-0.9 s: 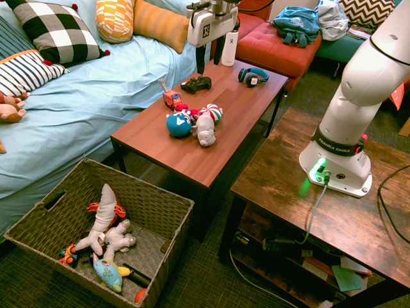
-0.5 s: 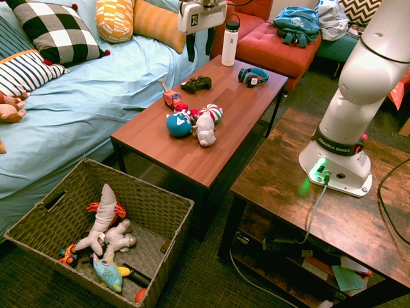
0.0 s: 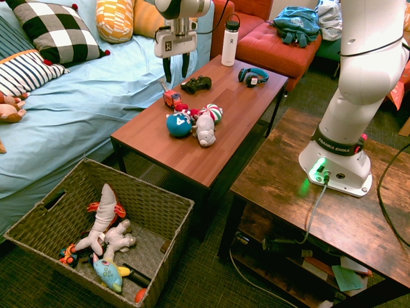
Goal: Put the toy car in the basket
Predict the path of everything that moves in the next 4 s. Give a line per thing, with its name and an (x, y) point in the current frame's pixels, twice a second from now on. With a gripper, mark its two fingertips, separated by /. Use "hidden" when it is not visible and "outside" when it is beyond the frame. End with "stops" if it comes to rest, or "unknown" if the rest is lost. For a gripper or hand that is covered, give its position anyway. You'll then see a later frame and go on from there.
red toy truck: (172, 98) (172, 98) (172, 98) (172, 98) (169, 93) (147, 77) (126, 133) (123, 177) (141, 268)
robot gripper: (169, 83)/(184, 78) (169, 95)/(182, 89) (166, 103)/(179, 94) (168, 102)/(178, 94) (167, 95)/(175, 89) (146, 81)/(154, 73) (123, 141)/(132, 127) (118, 161)/(125, 144) (118, 145)/(126, 122)

